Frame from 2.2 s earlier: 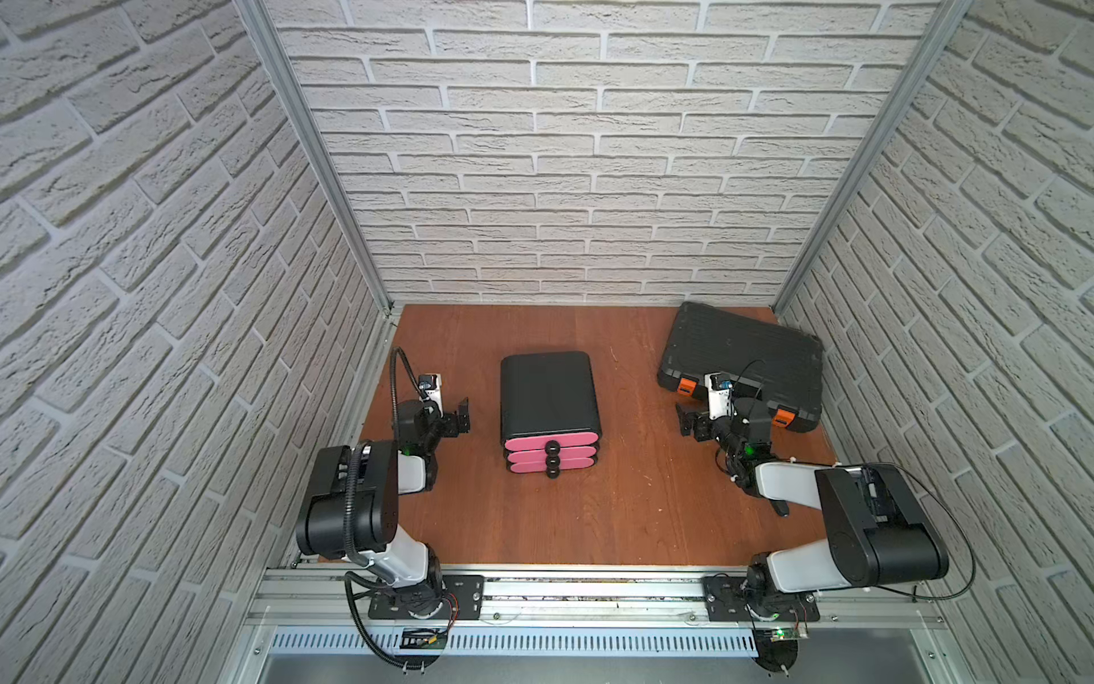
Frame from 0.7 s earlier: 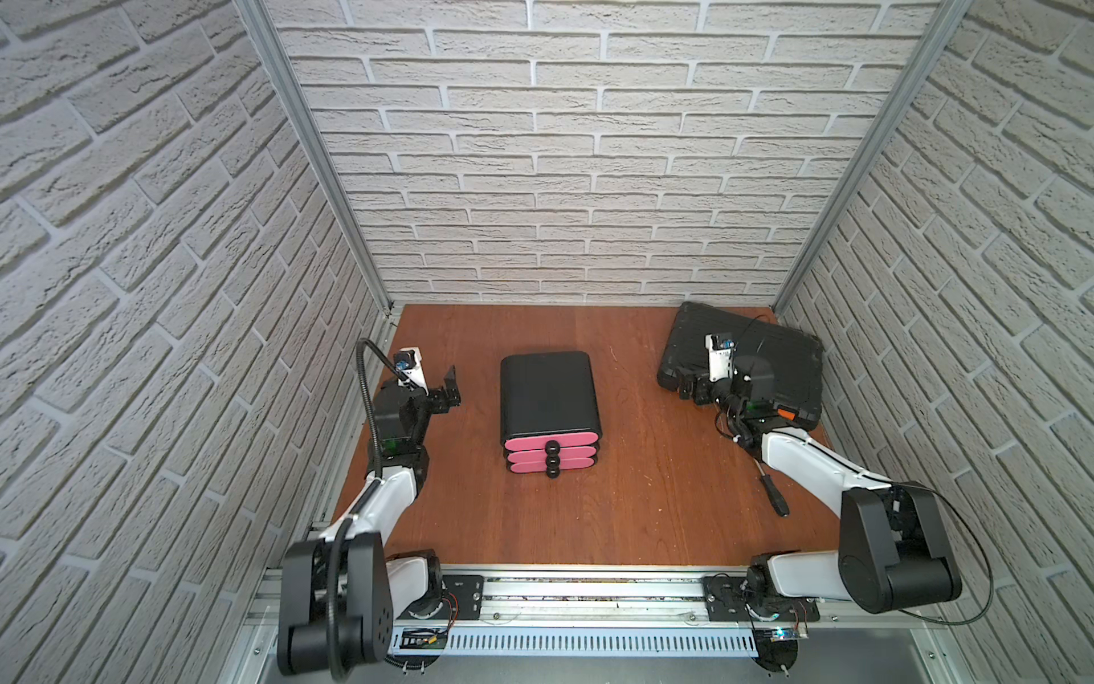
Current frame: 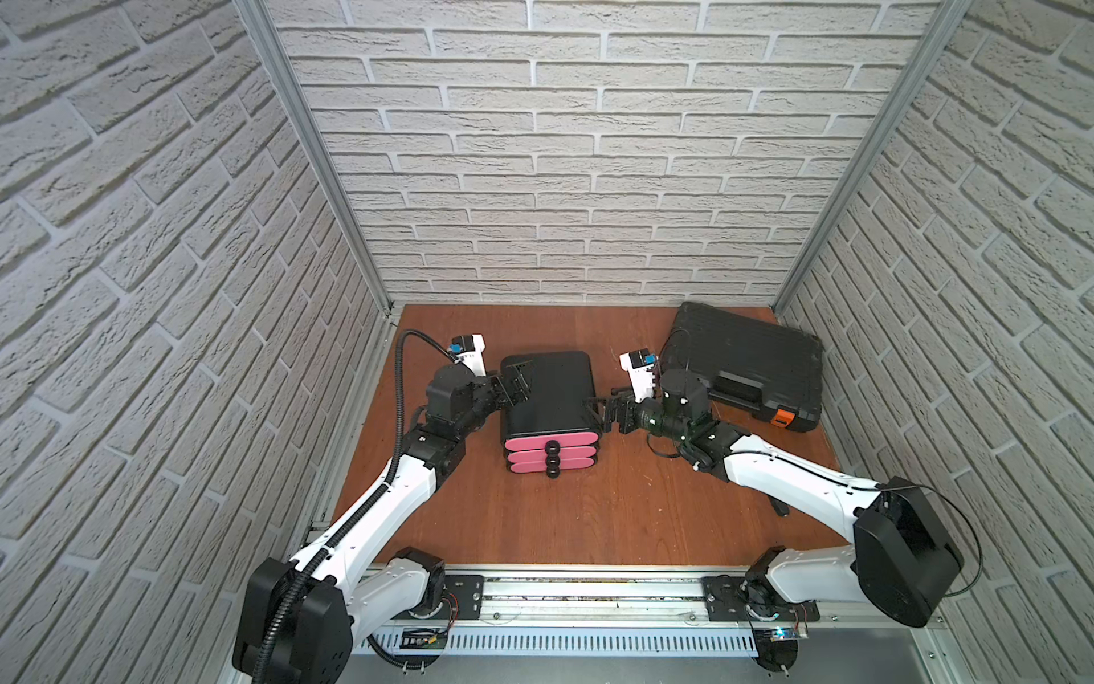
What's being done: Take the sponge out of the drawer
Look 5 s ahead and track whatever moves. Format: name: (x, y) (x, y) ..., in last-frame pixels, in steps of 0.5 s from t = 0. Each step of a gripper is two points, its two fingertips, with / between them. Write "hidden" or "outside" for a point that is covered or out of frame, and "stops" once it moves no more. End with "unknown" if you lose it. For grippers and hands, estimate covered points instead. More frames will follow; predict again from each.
robot's left gripper: (499, 373)/(533, 365) (508, 378)/(539, 369) (464, 379)/(502, 367) (488, 398)/(523, 389) (505, 393)/(535, 384) (510, 387)/(540, 378) (514, 389)/(544, 381) (510, 390)/(542, 384) (494, 368)/(529, 360) (474, 358)/(509, 344) (465, 347)/(500, 328)
robot's right gripper: (583, 402)/(611, 393) (595, 397)/(624, 395) (630, 362)/(665, 358) (581, 397)/(613, 385) (567, 394)/(593, 386) (576, 388)/(603, 380) (584, 382)/(611, 373) (590, 375)/(618, 362) (604, 392)/(634, 376) (615, 399)/(648, 382) (620, 398)/(655, 381)

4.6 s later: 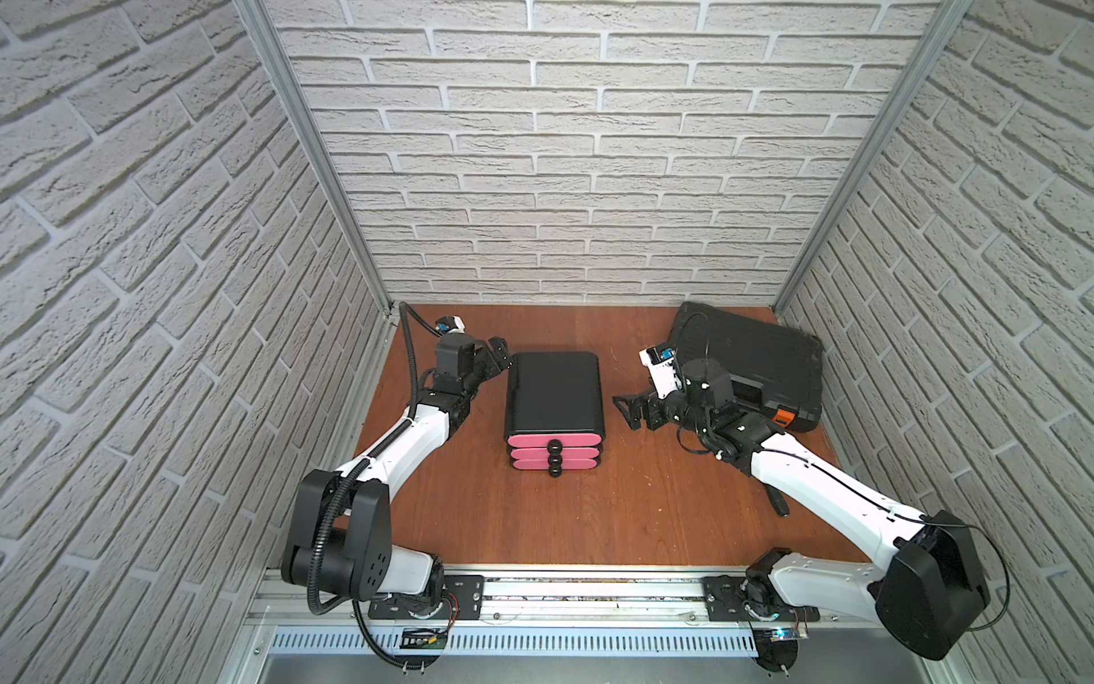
black drawer cabinet: (556, 410) (556, 410) (556, 410) (556, 410) (556, 410) (556, 410) (556, 410) (556, 410) (559, 402) (555, 386) (546, 374)
pink drawer with black knob: (556, 405) (556, 405) (556, 405) (556, 405) (556, 405) (556, 405) (556, 405) (556, 405) (559, 396) (558, 378) (551, 366)
robot's left gripper: (470, 358)/(505, 342) (468, 341)/(503, 323) (483, 332)/(519, 319) (479, 318)/(516, 313) (480, 331)/(511, 324) (487, 329)/(514, 323) (519, 335)/(541, 331) (527, 344)/(548, 341) (528, 355)/(548, 355) (515, 354)/(540, 358) (504, 359)/(534, 360)
robot's right gripper: (615, 399)/(649, 381) (621, 397)/(657, 380) (622, 394)/(659, 379) (624, 386)/(660, 376) (646, 405)/(681, 400) (637, 456)/(667, 445) (598, 475)/(629, 463) (581, 453)/(613, 440) (581, 432)/(614, 419) (583, 411)/(613, 403) (586, 377)/(614, 374)

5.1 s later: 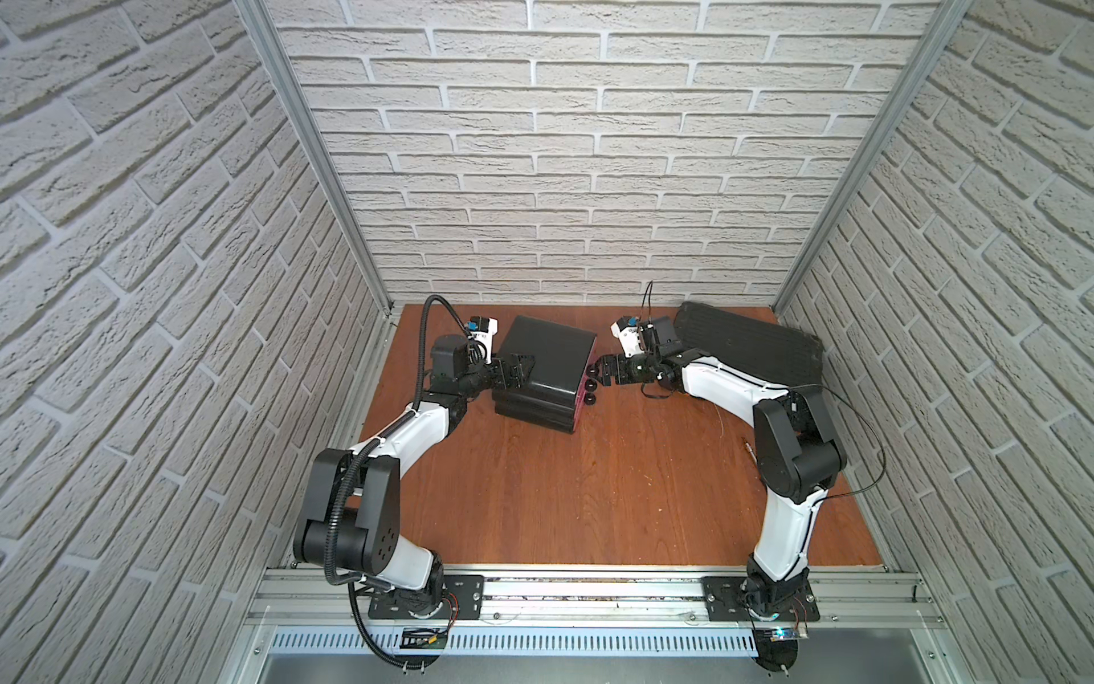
robot's left gripper: (507, 359)/(538, 361) (510, 369)/(542, 371) (511, 370)/(541, 372) (512, 372)/(542, 374) (489, 378)/(524, 379) (489, 348)/(523, 346) (487, 334)/(520, 335) (471, 320)/(497, 313) (492, 338)/(523, 329) (474, 325)/(511, 318) (464, 324)/(498, 320)
robot's right gripper: (588, 372)/(615, 370) (588, 359)/(614, 359) (592, 369)/(618, 369) (595, 373)/(623, 371) (592, 380)/(624, 373) (589, 322)/(624, 314) (594, 347)/(628, 342) (606, 364)/(641, 360) (600, 360)/(633, 351) (587, 342)/(619, 331) (613, 355)/(646, 345)

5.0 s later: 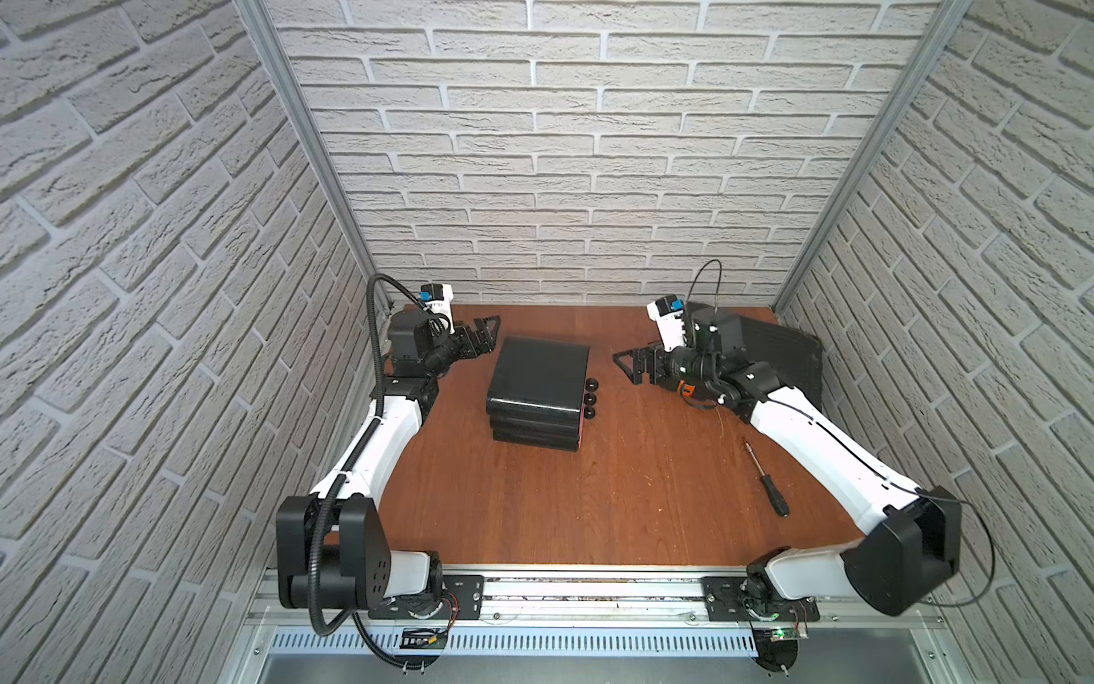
robot's left gripper: (465, 323)/(500, 319) (487, 357)/(519, 354) (503, 369)/(539, 373) (522, 374)/(559, 381) (528, 365)/(565, 373) (521, 365)/(559, 371) stops
robot's right gripper: (614, 357)/(647, 348) (611, 402)/(636, 399) (591, 397)/(603, 400) (579, 380)/(583, 385) (579, 376)/(581, 378) (589, 382)/(593, 383) (609, 386)/(611, 386) (603, 394)/(611, 395) (594, 394)/(600, 395) (590, 391)/(594, 392) (589, 386)/(592, 387)

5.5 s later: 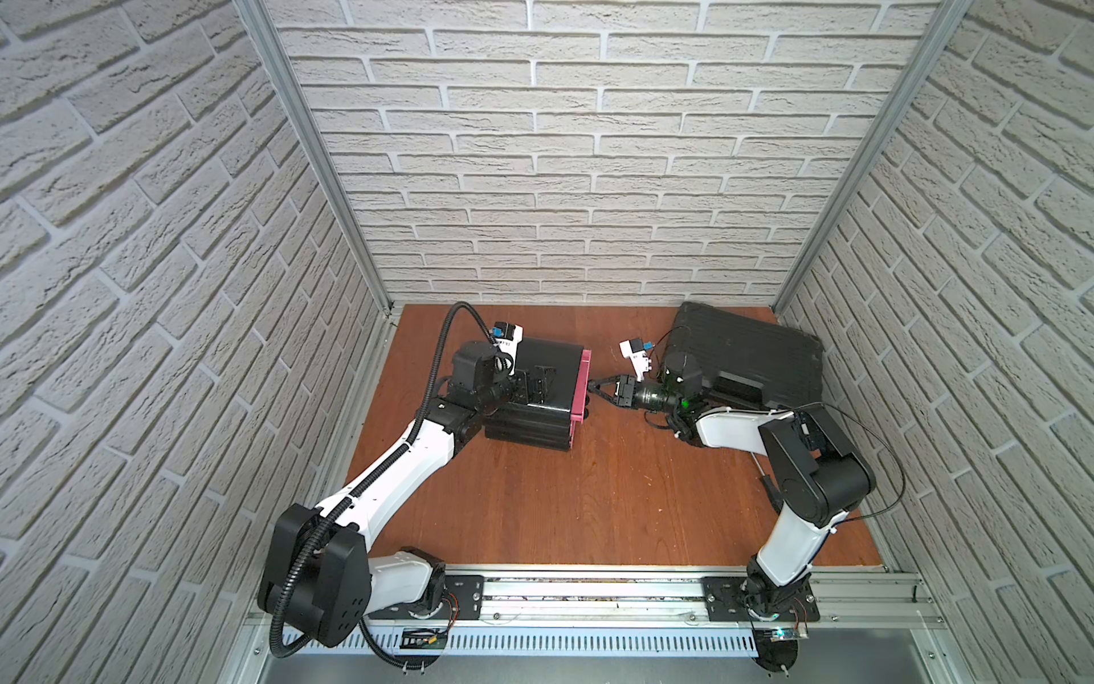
pink drawer with black knob: (547, 381) (561, 383) (574, 386) stops
robot's right gripper: (589, 386)/(592, 387) (601, 389)/(605, 390) (614, 392)/(618, 393) (619, 394)/(626, 396) (629, 367)/(645, 367) (605, 405)/(624, 402) (601, 398)/(620, 395) (592, 399)/(612, 397) (586, 399)/(606, 397) (584, 397)/(597, 396) (593, 392)/(594, 392)

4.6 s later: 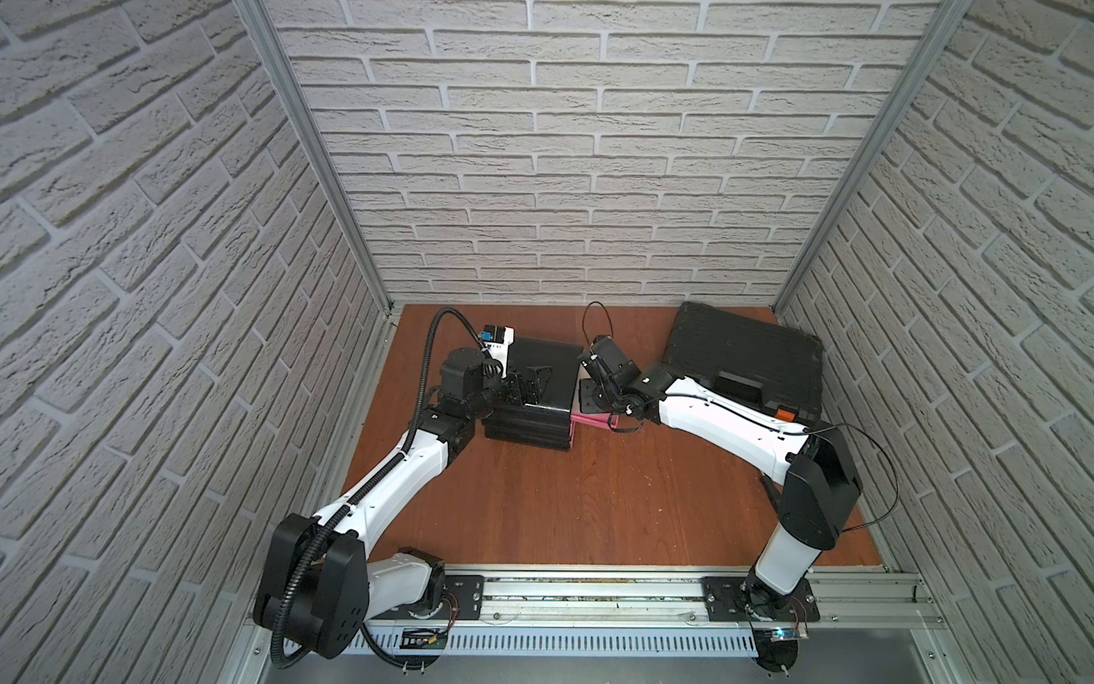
beige sponge: (590, 392) (590, 386) (593, 369) (584, 389) (576, 407) (575, 404) (574, 400) (585, 434) (610, 470) (634, 463) (652, 466)
robot's left gripper: (517, 366)/(552, 371) (520, 370)/(553, 374) (523, 355)/(558, 360) (548, 358)/(574, 370) (557, 370)/(574, 380) (567, 381)/(568, 382) (561, 380)/(562, 380) (560, 419)/(561, 419) (593, 465)/(594, 465) (616, 455)/(617, 455) (631, 457)/(632, 457)
robot's right gripper: (587, 396)/(593, 395) (597, 390)/(598, 390) (603, 376)/(604, 376) (587, 401)/(588, 400) (589, 406)/(590, 406) (591, 402)/(591, 401) (589, 392)/(600, 382) (621, 377)/(646, 369) (623, 390)/(647, 385) (636, 393)/(661, 389) (647, 395)/(674, 391)

